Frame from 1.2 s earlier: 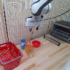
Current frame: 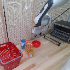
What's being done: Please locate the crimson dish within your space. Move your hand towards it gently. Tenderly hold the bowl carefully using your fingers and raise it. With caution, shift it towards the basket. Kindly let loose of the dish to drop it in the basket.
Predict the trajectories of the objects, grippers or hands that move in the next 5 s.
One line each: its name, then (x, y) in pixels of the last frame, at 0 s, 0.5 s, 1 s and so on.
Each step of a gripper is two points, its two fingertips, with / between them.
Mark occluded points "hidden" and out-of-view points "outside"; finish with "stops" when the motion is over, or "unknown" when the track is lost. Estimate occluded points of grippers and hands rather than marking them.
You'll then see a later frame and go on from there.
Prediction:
red bowl: (36, 44) (36, 44) (36, 44) (36, 43) (35, 40) (34, 37) (34, 30) (31, 24) (25, 20) (19, 24) (13, 31)
gripper: (40, 35)/(36, 36) (42, 39)/(37, 40) (42, 42)/(37, 43) (42, 43)/(38, 44) (40, 43)/(39, 43) (38, 37)/(38, 37) (38, 30)/(38, 30) (35, 23)/(35, 23) (30, 20)/(30, 20) (23, 21)/(22, 21) (17, 28)/(17, 28)

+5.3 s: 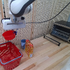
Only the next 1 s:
red bowl: (9, 35) (8, 45) (6, 56)
gripper: (15, 34)/(15, 34) (13, 42)/(12, 42) (14, 43)/(12, 43)

